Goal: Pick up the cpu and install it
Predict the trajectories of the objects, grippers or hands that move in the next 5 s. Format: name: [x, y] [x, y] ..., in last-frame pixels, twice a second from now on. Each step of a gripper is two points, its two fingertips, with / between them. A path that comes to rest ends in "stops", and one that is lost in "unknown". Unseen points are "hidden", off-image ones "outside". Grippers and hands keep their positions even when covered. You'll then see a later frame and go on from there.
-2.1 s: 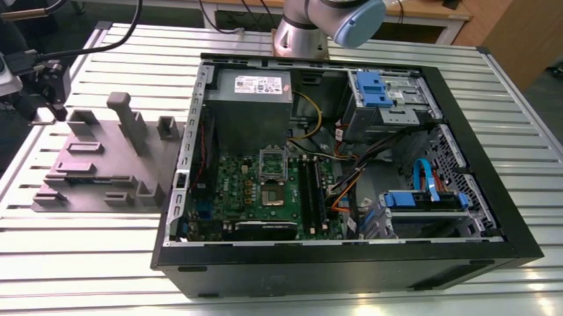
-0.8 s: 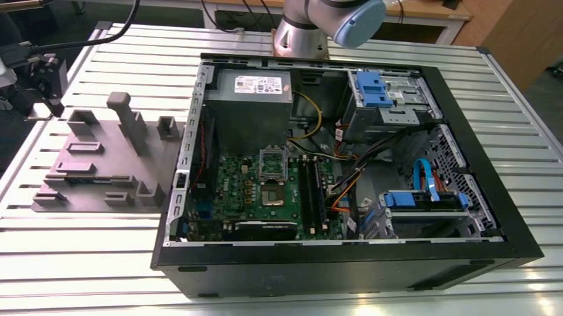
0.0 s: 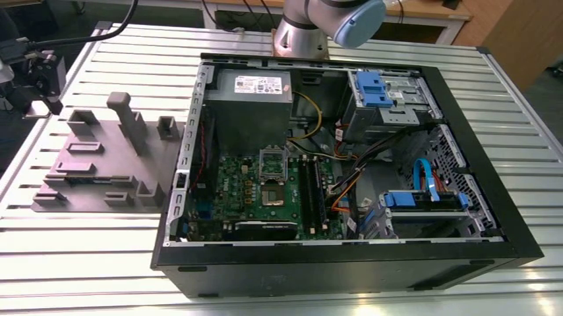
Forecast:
square silver CPU: [37, 110] [36, 109] [36, 108] [35, 107] [35, 107] [34, 106] [34, 106] [34, 105] [33, 104] [31, 101] [29, 97]
gripper: [56, 115]/[29, 115] [55, 114]/[28, 114] [55, 113]/[27, 113] [54, 112]/[26, 112] [53, 111]/[25, 111] [53, 111]/[25, 111] [53, 110]/[26, 110] [53, 110]/[26, 110] [52, 109]/[24, 109] [50, 107]/[22, 107] [47, 103]/[18, 103]

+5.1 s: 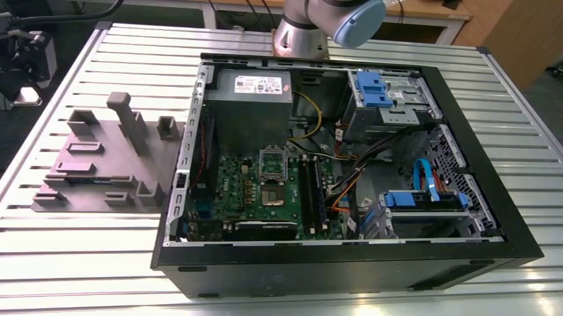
square silver CPU: [28, 97] [25, 93] [22, 89] [19, 85] [16, 82] [12, 79] [10, 76] [10, 76] [11, 76] [13, 76] [16, 76]
gripper: [46, 102]/[18, 102] [43, 97]/[14, 97] [40, 93]/[10, 93] [37, 90]/[7, 90] [35, 87]/[5, 87] [33, 85]/[2, 84] [31, 82]/outside [31, 81]/outside [31, 81]/outside [32, 82]/[1, 81] [35, 82]/[4, 81]

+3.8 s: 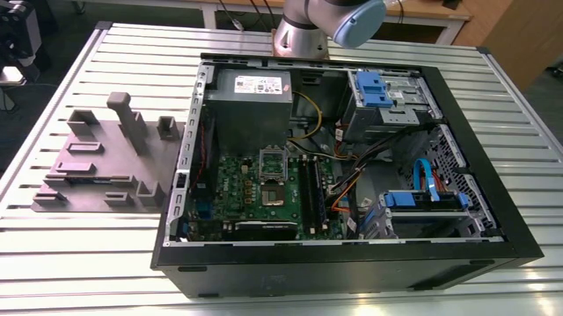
square silver CPU: [10, 76] [12, 76] [15, 76] [18, 76] [21, 76] [24, 76] [27, 76] [30, 76] [33, 76] [36, 77] [39, 77]
gripper: [31, 81]/outside [31, 82]/[0, 81] [33, 82]/[3, 81] [38, 82]/[7, 81] [41, 82]/[10, 81] [44, 82]/[13, 81] [47, 82]/[16, 81] [50, 82]/[19, 81] [53, 82]/[23, 81] [56, 82]/[26, 82] [59, 82]/[29, 82]

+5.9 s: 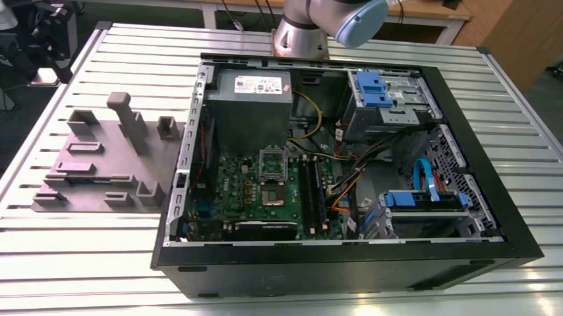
square silver CPU: [45, 77] [48, 77] [51, 77] [54, 78] [57, 78] [60, 78] [64, 78] [68, 78] [72, 78] [77, 78] [81, 78]
gripper: [64, 82]/[34, 82] [67, 82]/[37, 82] [70, 83]/[40, 82] [73, 83]/[43, 82] [76, 83]/[46, 82] [79, 83]/[50, 82] [83, 83]/[53, 82] [87, 83]/[57, 82] [90, 83]/[61, 82] [95, 83]/[65, 82] [99, 83]/[69, 83]

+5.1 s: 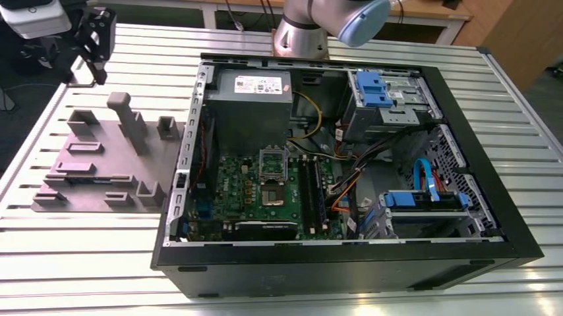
square silver CPU: [82, 78] [85, 78] [89, 79] [93, 79] [97, 79] [99, 79] [101, 79] [103, 79] [106, 79] [108, 79] [111, 79]
gripper: [100, 83]/[70, 83] [104, 83]/[74, 83] [107, 84]/[78, 83] [111, 84]/[82, 83] [115, 84]/[86, 83] [117, 84]/[88, 83] [118, 84]/[89, 83] [120, 84]/[91, 83] [123, 84]/[94, 83] [126, 84]/[97, 83] [129, 84]/[100, 83]

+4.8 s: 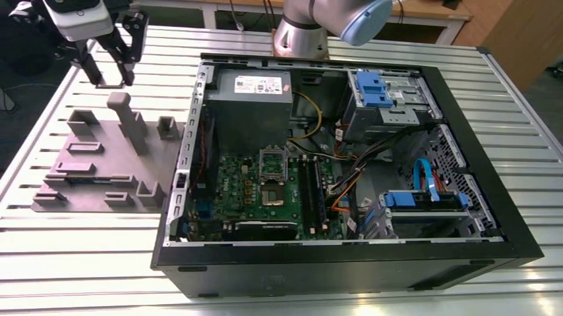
square silver CPU: [110, 79] [114, 80] [117, 80] [121, 80] [125, 80] [129, 80] [134, 80] [136, 80] [139, 80] [144, 81] [150, 81]
gripper: [128, 84]/[99, 83] [131, 84]/[102, 83] [135, 84]/[106, 84] [137, 84]/[109, 84] [141, 84]/[112, 84] [146, 84]/[117, 84] [152, 85]/[123, 84] [154, 85]/[125, 84] [156, 85]/[127, 84] [161, 85]/[133, 84] [168, 85]/[139, 84]

